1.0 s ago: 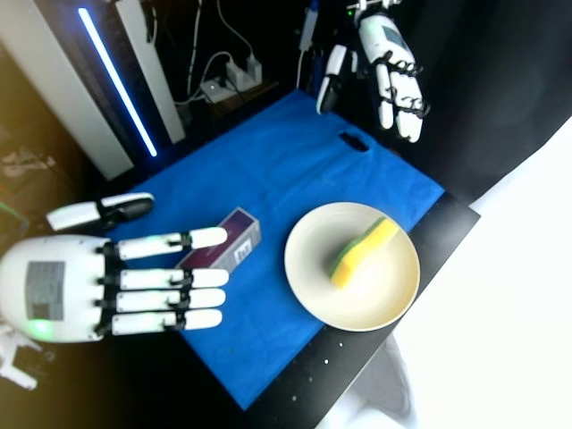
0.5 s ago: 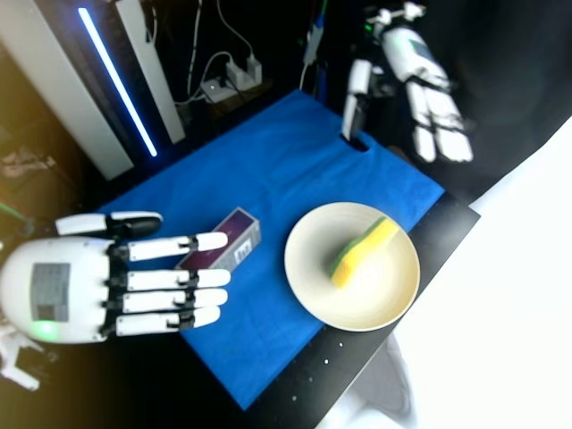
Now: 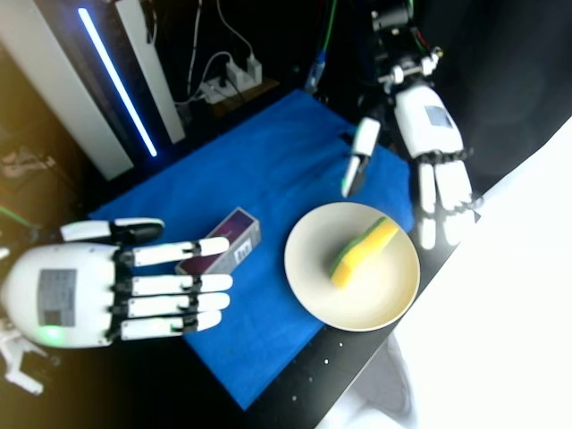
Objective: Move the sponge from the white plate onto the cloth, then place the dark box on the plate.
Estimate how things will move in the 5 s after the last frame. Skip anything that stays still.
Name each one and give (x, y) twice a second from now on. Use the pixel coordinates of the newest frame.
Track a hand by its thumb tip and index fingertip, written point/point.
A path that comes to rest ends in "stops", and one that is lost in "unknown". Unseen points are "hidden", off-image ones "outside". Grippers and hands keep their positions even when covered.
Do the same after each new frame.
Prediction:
yellow and green sponge: (362, 252) (359, 251) (298, 137) (291, 141) (289, 142) (286, 144) stops
dark purple box: (221, 248) (221, 248) (221, 248) (221, 248) (221, 248) (221, 248) (222, 246) (228, 232) (235, 218) (255, 215) (297, 229)
left robot hand: (164, 227)/(229, 244) (163, 230)/(229, 246) (167, 199)/(233, 214) (167, 199)/(233, 214) (180, 204)/(249, 218) (193, 208)/(265, 222) (205, 212)/(277, 225) (210, 214)/(271, 227) (214, 216)/(265, 228) (236, 220)/(279, 232) (282, 226)/(322, 240)
right robot hand: (347, 195)/(428, 247) (356, 224)/(386, 258) (300, 114)/(309, 135) (294, 122)/(307, 151) (307, 109)/(347, 119) (320, 95)/(388, 88) (330, 85)/(420, 64) (327, 87)/(416, 69) (324, 90)/(411, 75) (323, 93)/(408, 78) (322, 96)/(407, 78)

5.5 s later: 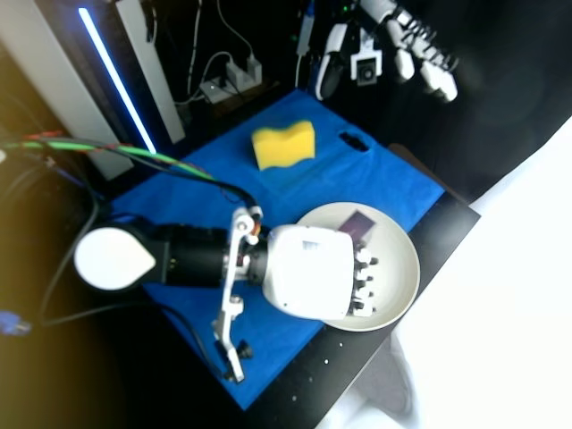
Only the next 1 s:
left robot hand: (329, 232)/(366, 248) (321, 197)/(416, 224) (212, 169)/(318, 192)
right robot hand: (322, 98)/(406, 78) (316, 100)/(396, 84) (307, 81)/(394, 52)

